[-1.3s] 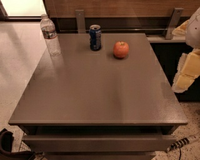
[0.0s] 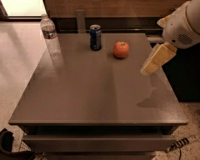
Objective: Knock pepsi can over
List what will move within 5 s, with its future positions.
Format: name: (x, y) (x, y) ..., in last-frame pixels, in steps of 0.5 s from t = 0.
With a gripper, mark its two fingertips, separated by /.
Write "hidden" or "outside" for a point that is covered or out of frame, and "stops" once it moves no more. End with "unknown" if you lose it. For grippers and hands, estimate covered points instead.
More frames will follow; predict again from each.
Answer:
robot gripper: (144, 72)/(159, 22) (130, 62)/(150, 20) (123, 56)/(146, 18) (119, 52)/(143, 16) (111, 45)/(134, 14) (103, 40)/(124, 13) (95, 38)/(115, 16) (90, 39)/(110, 21) (89, 37)/(101, 26) (89, 34)/(94, 29) (88, 34)/(93, 28)

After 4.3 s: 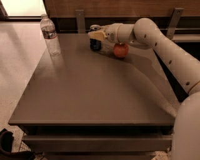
blue pepsi can: (95, 38) (95, 37) (94, 37) (97, 30) (99, 29) (98, 33) (94, 40) (88, 46) (87, 48) stops
robot gripper: (89, 35)/(94, 29) (89, 34)/(93, 28) (88, 33)/(92, 28) (90, 28)/(94, 23) (90, 28)/(93, 23) (89, 34)/(92, 27) (85, 43)/(87, 36) (79, 50)/(82, 43) (78, 53)/(81, 45) (77, 53)/(81, 45) (77, 57)/(81, 43)

